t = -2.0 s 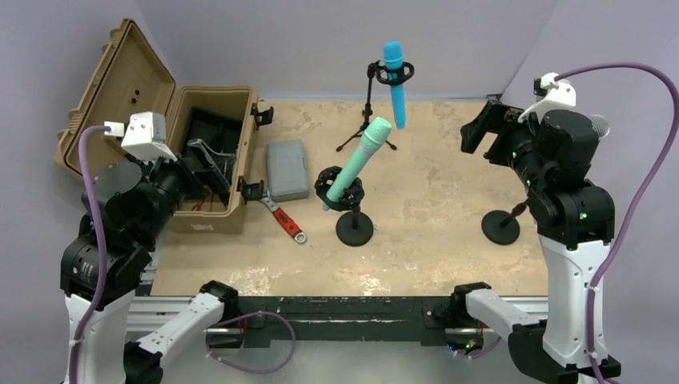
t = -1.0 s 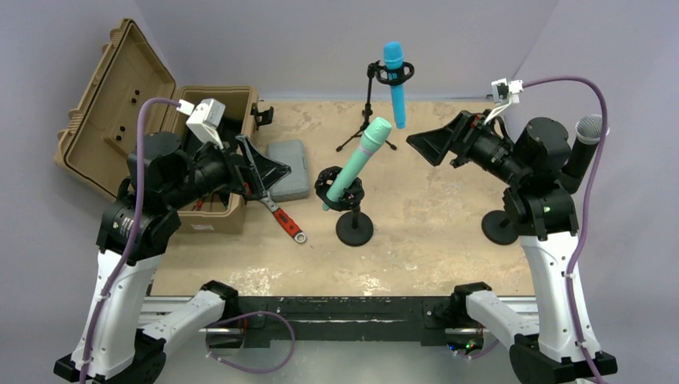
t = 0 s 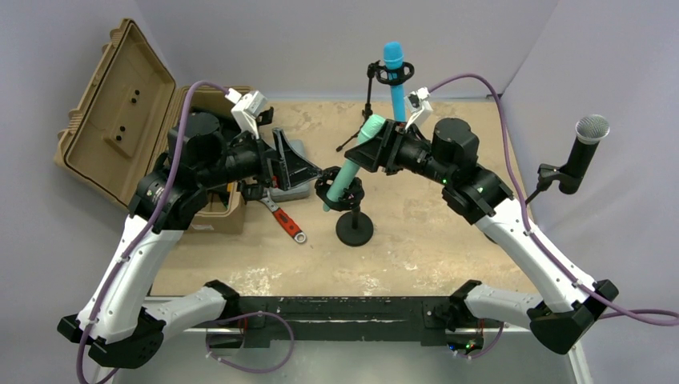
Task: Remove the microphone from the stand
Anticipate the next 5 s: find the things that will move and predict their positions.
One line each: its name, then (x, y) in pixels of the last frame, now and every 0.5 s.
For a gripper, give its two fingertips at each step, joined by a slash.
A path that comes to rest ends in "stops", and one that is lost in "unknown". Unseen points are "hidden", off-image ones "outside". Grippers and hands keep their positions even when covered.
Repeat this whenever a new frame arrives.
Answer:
mint green microphone: (354, 160) (364, 140) (419, 104) (447, 148) (422, 202) (415, 237) (411, 248) stops
robot's right gripper: (346, 152)/(359, 152) (358, 130)/(368, 129) (413, 91)/(427, 93) (439, 144)/(455, 145) (414, 200)/(427, 198) (407, 228)/(419, 227) (402, 233)/(414, 232) (400, 237)/(414, 236) (394, 226)/(415, 225) (373, 156)/(394, 155) (357, 175)/(367, 173)

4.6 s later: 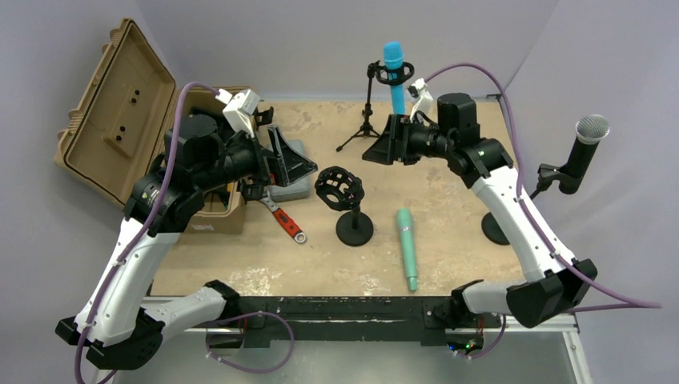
robot's left gripper: (291, 162)/(316, 165) (295, 167)/(319, 171) (296, 177)/(321, 180) (296, 180)/(320, 182) (295, 179)/(320, 182) (295, 179)/(320, 181) (295, 179)/(320, 181) (296, 178)/(320, 180) (294, 184)/(320, 184) (291, 171)/(319, 174) (280, 160)/(311, 172)
robot's right gripper: (364, 156)/(380, 155) (357, 178)/(366, 177) (356, 183)/(365, 181) (362, 218)/(375, 217) (360, 195)/(374, 191) (352, 188)/(365, 186) (354, 199)/(366, 197) (355, 177)/(377, 175) (377, 130)/(406, 131) (384, 55)/(416, 57) (384, 53)/(409, 51)

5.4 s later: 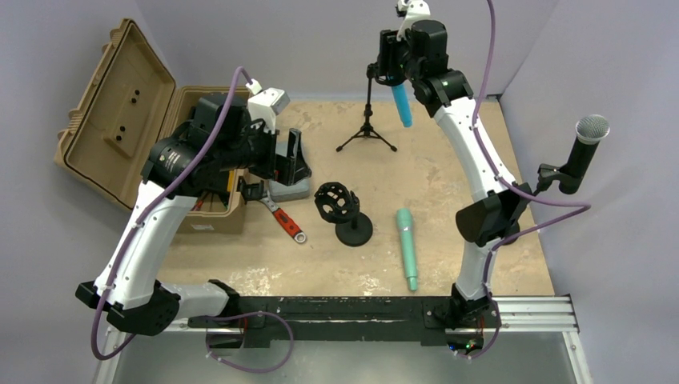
blue microphone: (397, 84) (394, 63) (397, 8) (417, 22) (433, 161) (435, 244) (431, 246) stops
robot's left gripper: (279, 160)/(310, 172) (277, 161)/(308, 174) (281, 169)/(311, 179) (283, 173)/(311, 180) (283, 180)/(311, 186) (282, 185)/(310, 187) (283, 186)/(311, 187) (286, 185)/(313, 186) (288, 184)/(316, 185) stops
robot's right gripper: (379, 58)/(399, 55) (379, 36)/(396, 33) outside outside (434, 136)/(449, 137) (426, 211)/(442, 214) (419, 214)/(434, 216) (417, 217)/(431, 219) (417, 219)/(431, 221) (414, 210)/(433, 212) (398, 185)/(419, 188)

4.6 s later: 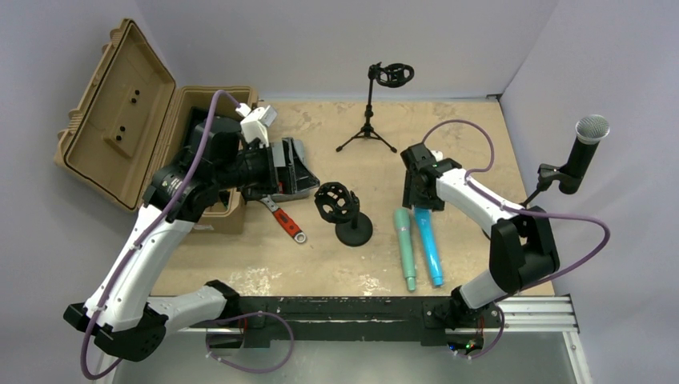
tripod stand with shock mount: (373, 106) (373, 106) (373, 106) (373, 106) (373, 106) (374, 111) (375, 125) stops
robot's left gripper: (291, 181)/(318, 182) (292, 181)/(319, 181) (284, 182)/(313, 185) (272, 176)/(303, 184) (270, 172)/(301, 184) stops
robot's right gripper: (413, 207)/(433, 209) (395, 178)/(415, 182) (369, 130)/(378, 139) (364, 116)/(368, 125) (365, 112)/(366, 117) (365, 117)/(366, 121) (364, 136)/(365, 139) (367, 134)/(370, 135) (363, 143)/(369, 146) (366, 137)/(368, 145) (367, 133)/(368, 140)

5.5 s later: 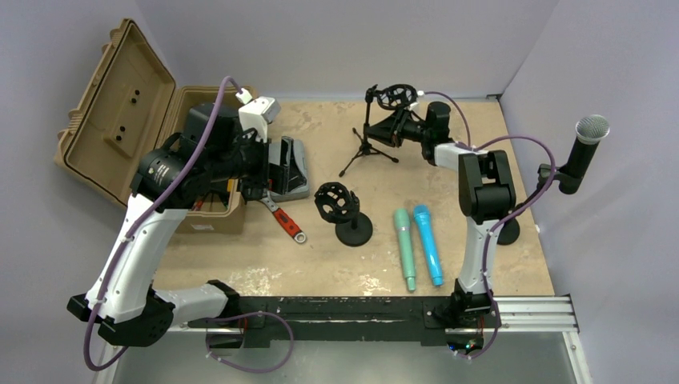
tripod stand with shock mount: (375, 127) (370, 124) (369, 124) (369, 125) (369, 125) (369, 125) (369, 125) (369, 120) (369, 121) (368, 129) (364, 136)
robot's right gripper: (366, 131)/(368, 135) (363, 130)/(366, 131) (361, 141)/(370, 146) (385, 135)/(394, 141) (400, 116)/(409, 125) (362, 137)/(365, 147) (359, 129)/(360, 136) (359, 125)/(361, 128) (362, 127)/(367, 129) (377, 136)/(385, 142) (403, 111)/(413, 118)

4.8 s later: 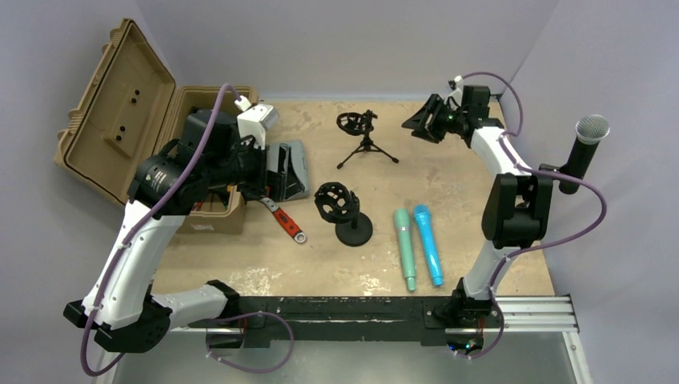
black microphone with silver head: (582, 153) (582, 153) (582, 153) (582, 153) (582, 153) (582, 153) (582, 152) (580, 149) (573, 143) (502, 105) (454, 80)
round-base stand with clip: (522, 207) (522, 207) (522, 207) (522, 207) (522, 207) (522, 207) (522, 207) (522, 207) (520, 203) (463, 171) (424, 151)
robot's left gripper: (273, 177)/(303, 188) (275, 176)/(306, 187) (292, 185)/(319, 190) (298, 194)/(322, 194) (308, 187)/(333, 184) (314, 175)/(340, 174) (309, 180)/(335, 183) (305, 182)/(331, 188) (303, 182)/(329, 189) (304, 178)/(330, 183) (317, 169)/(343, 170)
robot's right gripper: (402, 126)/(411, 133) (389, 108)/(401, 113) (406, 125)/(422, 128) (485, 113)/(507, 119) (548, 125)/(576, 138) (565, 126)/(602, 147) (570, 123)/(612, 148) (570, 117)/(605, 138) (574, 112)/(596, 123) (492, 75)/(515, 78) (444, 64)/(466, 66)

